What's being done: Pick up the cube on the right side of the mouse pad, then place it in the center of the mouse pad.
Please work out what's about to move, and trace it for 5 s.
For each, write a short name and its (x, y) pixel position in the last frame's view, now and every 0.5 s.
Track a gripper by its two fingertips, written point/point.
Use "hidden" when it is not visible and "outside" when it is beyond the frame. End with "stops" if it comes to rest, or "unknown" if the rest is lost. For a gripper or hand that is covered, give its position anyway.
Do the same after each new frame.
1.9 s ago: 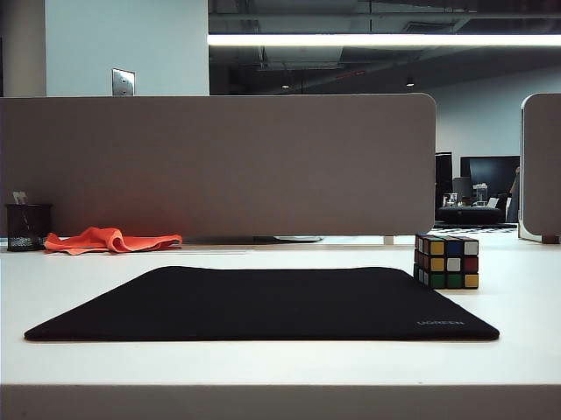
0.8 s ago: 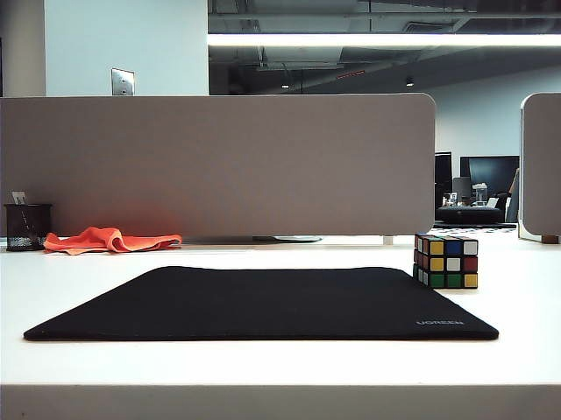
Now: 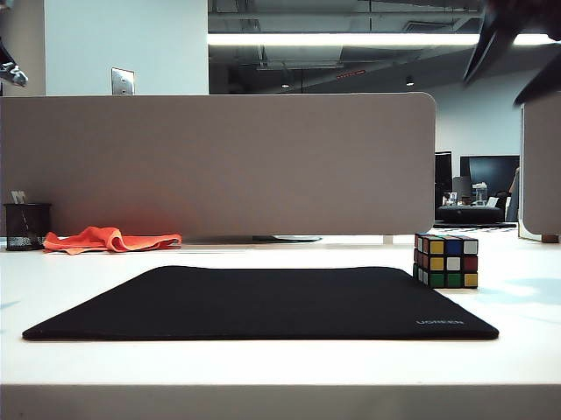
Rubik's cube: (446, 261) (446, 261) (446, 261) (445, 260) (455, 261) stops
robot's left gripper: outside/(21, 77) (14, 91)/(38, 88) (13, 90)/(37, 88) (13, 90)/(37, 87) (13, 90)/(37, 87) (12, 92)/(36, 89) (12, 94)/(36, 91) stops
robot's right gripper: (464, 85)/(514, 103) (402, 197)/(465, 210) (403, 213)/(467, 215) (401, 233)/(466, 238) (414, 233)/(480, 235) (428, 208)/(495, 208) (425, 203)/(493, 218) (426, 233)/(495, 245) (427, 235)/(495, 241) (431, 238)/(501, 243) (432, 240)/(489, 246)

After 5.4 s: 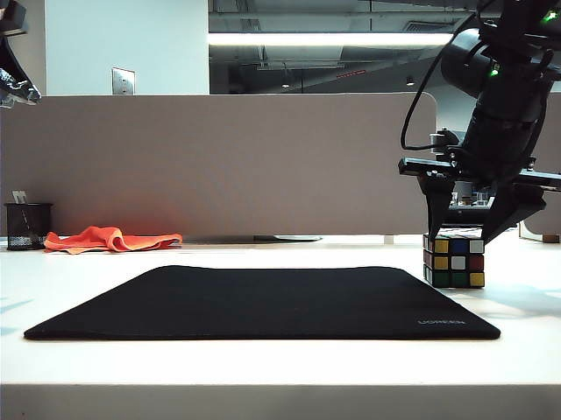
Rubik's cube: (454, 261) (411, 199) (352, 176) (332, 231) (352, 270) stops
robot's left gripper: (12, 98)/(36, 95) (11, 100)/(35, 98) (11, 100)/(35, 98) (11, 103)/(35, 100) (10, 104)/(35, 101) (8, 117)/(32, 114) (8, 118)/(32, 116) (12, 151)/(15, 151) outside (6, 137)/(7, 137) outside
robot's right gripper: (435, 240)/(480, 244) (408, 167)/(449, 176) (336, 124)/(371, 139) (314, 216)/(356, 224) (312, 206)/(366, 214) (389, 110)/(443, 110) (468, 152)/(474, 152) (508, 99)/(509, 99) outside outside outside

